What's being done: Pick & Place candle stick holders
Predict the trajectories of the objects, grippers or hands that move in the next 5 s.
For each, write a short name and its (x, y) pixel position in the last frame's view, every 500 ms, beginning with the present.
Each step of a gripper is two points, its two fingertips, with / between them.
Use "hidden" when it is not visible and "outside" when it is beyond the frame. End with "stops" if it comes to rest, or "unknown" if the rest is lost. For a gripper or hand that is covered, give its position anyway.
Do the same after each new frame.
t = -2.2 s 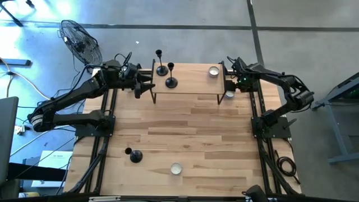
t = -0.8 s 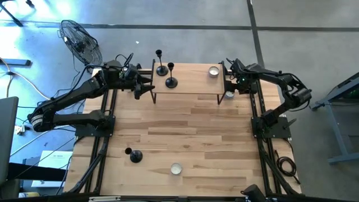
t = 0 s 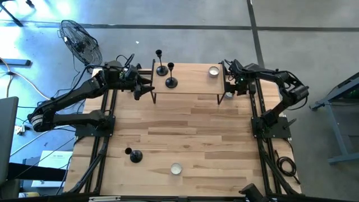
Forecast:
silver tealight candle holder: (229, 94) (230, 96) (231, 97) (231, 96) (234, 90) (238, 83) (241, 73) (226, 68) (212, 76) (210, 82) (209, 84)
robot's left gripper: (152, 82)/(155, 88) (152, 82)/(154, 88) (151, 84)/(154, 90) (151, 87)/(153, 93) (151, 88)/(153, 93) (151, 88)/(153, 93) (151, 88)/(153, 93) (151, 88)/(153, 94) (151, 89)/(152, 95) stops
robot's right gripper: (233, 95)/(237, 96) (236, 98)/(237, 98) (237, 98)/(237, 98) (237, 95)/(237, 95) (239, 93)/(239, 93) (245, 87)/(245, 87) (248, 73)/(248, 73) (229, 66)/(229, 66) (219, 75)/(219, 75) (215, 81)/(215, 81) (217, 83)/(217, 83)

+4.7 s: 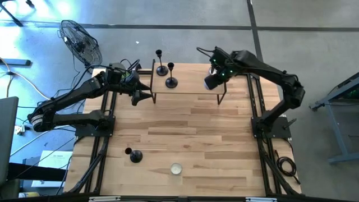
robot's left gripper: (151, 89)/(152, 95) (150, 90)/(152, 97) (150, 90)/(152, 97) (150, 90)/(152, 97) (150, 90)/(152, 97) (150, 90)/(152, 97) (150, 90)/(152, 97) (151, 95)/(146, 103) (151, 93)/(145, 100) (154, 105)/(142, 113) (152, 114)/(142, 124)
robot's right gripper: (215, 82)/(215, 82) (216, 83)/(216, 83) (219, 82)/(219, 82) (219, 81)/(219, 81) (218, 82)/(219, 81) (216, 80)/(220, 78) (216, 64)/(221, 61) (216, 63)/(220, 59) (216, 77)/(219, 72) (218, 89)/(221, 85) (217, 106)/(218, 101)

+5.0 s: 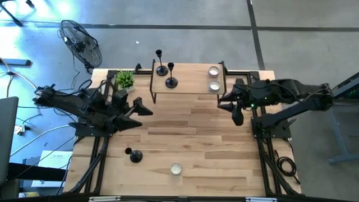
robot's left gripper: (152, 114)/(142, 124) (145, 123)/(137, 137) (128, 137)/(124, 147) (125, 140)/(125, 150) (124, 146)/(127, 156) (127, 144)/(130, 154) (128, 145)/(132, 156) (129, 144)/(133, 155) (129, 145)/(133, 155) (129, 145)/(134, 155) (130, 148)/(133, 153)
robot's right gripper: (217, 106)/(218, 101) (217, 108)/(218, 102) (199, 117)/(200, 111) (189, 130)/(190, 124) (188, 129)/(189, 123) (188, 129)/(189, 123) stops

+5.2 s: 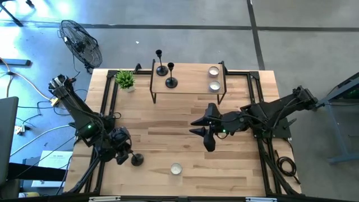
black candlestick holder: (134, 156) (135, 156) (145, 137) (152, 95) (157, 80) (155, 77) (152, 76) (154, 79) (161, 81) (157, 81) (158, 80)
robot's left gripper: (131, 148)/(133, 152) (132, 148)/(134, 152) (138, 132)/(139, 136) (140, 90)/(143, 94) (148, 71)/(151, 74) (148, 75)/(152, 78) (144, 66)/(148, 69) (152, 69)/(155, 73) (161, 72)/(163, 75) stops
robot's right gripper: (190, 130)/(191, 125) (190, 130)/(191, 125) (190, 132)/(191, 126) (204, 142)/(201, 134) (221, 138)/(218, 130) (230, 137)/(227, 128) (231, 131)/(228, 123) (230, 130)/(228, 122) stops

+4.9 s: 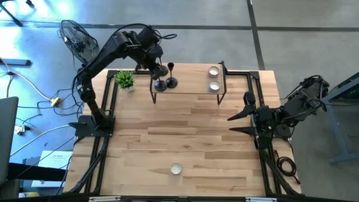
robot's left gripper: (158, 69)/(161, 72) (157, 70)/(160, 74) (158, 69)/(161, 73) (159, 71)/(161, 75) (159, 71)/(162, 75) (159, 71)/(162, 75) (162, 68)/(166, 72) (163, 68)/(166, 72) (164, 66)/(167, 71) (163, 61)/(167, 66) (157, 61)/(161, 65)

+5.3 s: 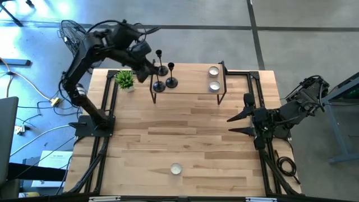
robot's left gripper: (155, 69)/(158, 73) (158, 84)/(159, 93) (157, 84)/(160, 98) (157, 82)/(160, 97) (156, 85)/(158, 101) (154, 104)/(156, 120) (148, 126)/(148, 142) (146, 145)/(149, 159) (159, 152)/(163, 166) stops
robot's right gripper: (229, 130)/(227, 122) (229, 131)/(227, 123) (223, 137)/(221, 129) (216, 135)/(215, 127) (205, 142)/(205, 135) (203, 136)/(204, 128) (203, 134)/(204, 127) (208, 142)/(208, 134) (230, 153)/(227, 145) (228, 146)/(226, 138) (226, 143)/(225, 131)

